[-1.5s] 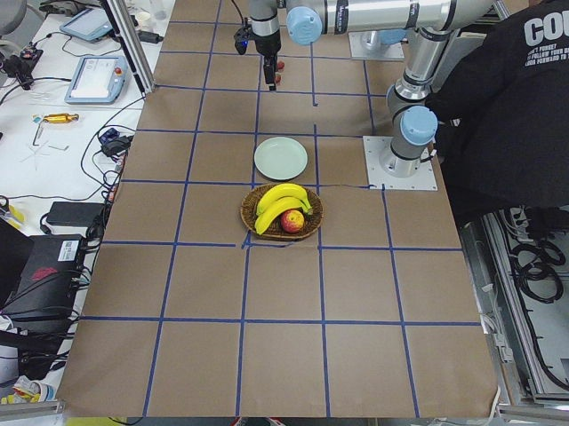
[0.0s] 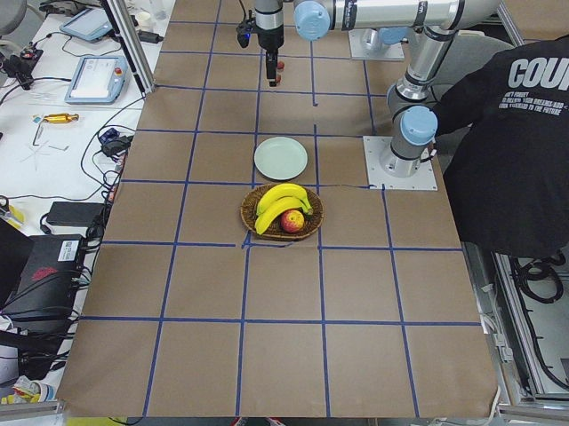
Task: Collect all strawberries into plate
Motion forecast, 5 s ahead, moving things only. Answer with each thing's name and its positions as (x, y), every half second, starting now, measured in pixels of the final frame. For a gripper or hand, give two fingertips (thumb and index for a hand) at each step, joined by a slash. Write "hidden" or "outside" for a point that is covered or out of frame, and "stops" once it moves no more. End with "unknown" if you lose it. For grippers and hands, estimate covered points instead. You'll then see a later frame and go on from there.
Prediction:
robot's right gripper: (276, 2)/outside (275, 2)/outside (275, 2)/outside (274, 3)/outside (273, 6)/outside (277, 19)/(271, 8) (280, 45)/(273, 35) (283, 60)/(275, 51) (284, 66)/(276, 58) (283, 68)/(279, 64) (275, 57)/(272, 53)

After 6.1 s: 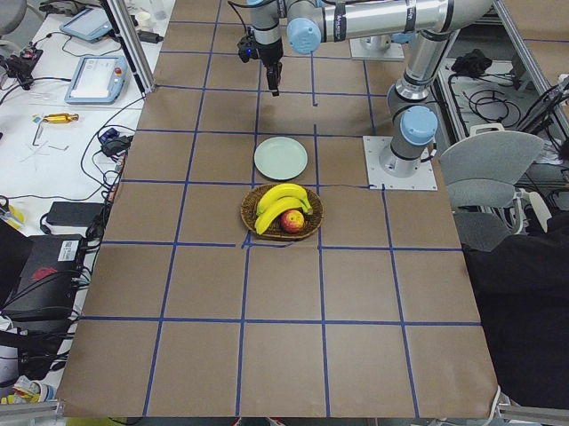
human hand: outside outside (520, 300)/(517, 319) (524, 303)/(524, 321) (528, 305)/(530, 323) outside outside outside outside outside outside
robot's right gripper: (276, 83)/(272, 80) (279, 98)/(276, 96) (282, 102)/(275, 96) (277, 81)/(268, 72) (267, 59)/(258, 49) (272, 66)/(263, 56) (274, 72)/(266, 63) (273, 74)/(267, 67) (268, 70)/(265, 67) (265, 66)/(262, 63) (271, 85)/(268, 82)

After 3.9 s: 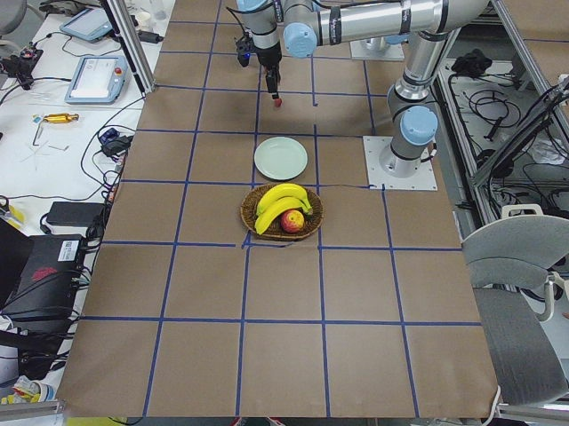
human hand: outside outside outside outside outside outside outside (485, 347)/(476, 354) (485, 350)/(476, 359) (485, 356)/(477, 366) (498, 344)/(490, 347)
robot's right gripper: (270, 72)/(267, 69) (263, 63)/(261, 60) (270, 79)/(267, 76) (271, 95)/(268, 92) (273, 97)/(269, 94) (275, 98)/(269, 92) (270, 81)/(260, 70) (278, 79)/(267, 68) (286, 81)/(274, 72) (283, 83)/(273, 76) (270, 76)/(269, 76)

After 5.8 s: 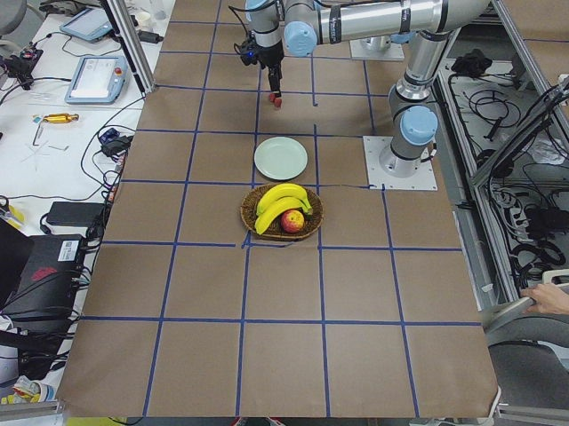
robot's left gripper: (279, 98)/(279, 81) (279, 97)/(279, 80) (279, 97)/(279, 80) (279, 97)/(279, 80) (278, 100)/(279, 83) (273, 114)/(273, 96) (272, 125)/(271, 107) (272, 127)/(272, 109) (271, 126)/(270, 108) (268, 122)/(267, 104) (264, 112)/(263, 95)
robot's right gripper: (272, 75)/(265, 70) (281, 80)/(268, 70) (281, 81)/(272, 75) (273, 76)/(268, 73) (270, 75)/(266, 71) (277, 89)/(273, 84) (280, 109)/(276, 105) (282, 118)/(277, 114) (284, 110)/(272, 99) (274, 67)/(265, 56) (267, 28)/(263, 16)

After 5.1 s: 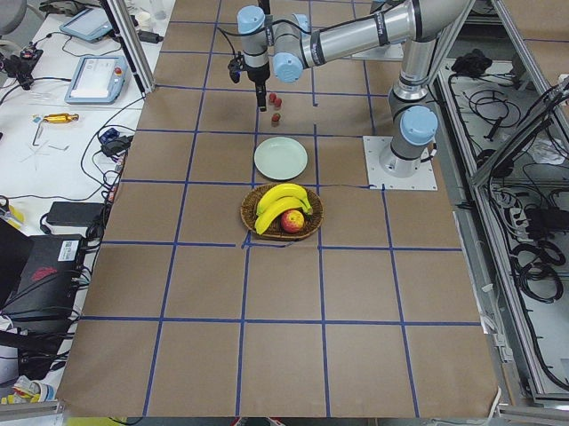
red strawberry: (276, 117) (276, 117) (276, 117) (276, 117) (276, 117) hidden hidden hidden hidden (284, 146) (271, 146)
robot's left gripper: (264, 111)/(263, 94) (264, 112)/(263, 95) (271, 120)/(269, 104) (277, 125)/(274, 110) (280, 123)/(279, 115) (276, 120)/(276, 114) (274, 133)/(275, 128) (279, 154)/(280, 148) (274, 156)/(276, 142) (264, 131)/(263, 115) (274, 112)/(272, 96)
robot's right gripper: (267, 24)/(263, 11) (270, 6)/outside stops

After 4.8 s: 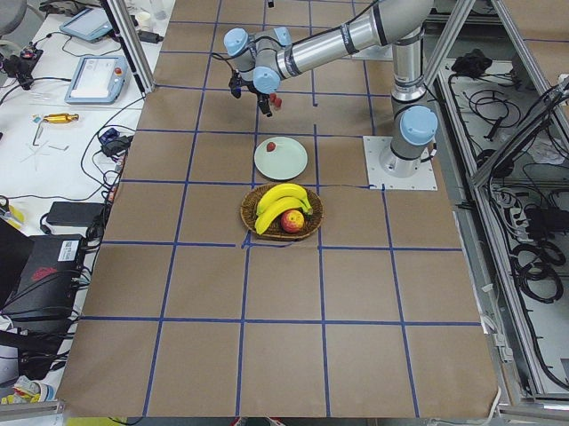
red strawberry: (277, 103) (277, 103) (277, 103) (277, 103) (277, 103) (277, 103) (277, 103) (276, 102) (276, 102) (276, 125) (276, 147)
robot's left gripper: (270, 117)/(267, 101) (276, 108)/(277, 92) (276, 108)/(278, 92) (276, 109)/(278, 95) (277, 109)/(279, 96) (278, 108)/(280, 94) (279, 109)/(282, 96) (279, 108)/(281, 102) (277, 107)/(279, 100) (276, 120)/(278, 113) (277, 153)/(280, 146)

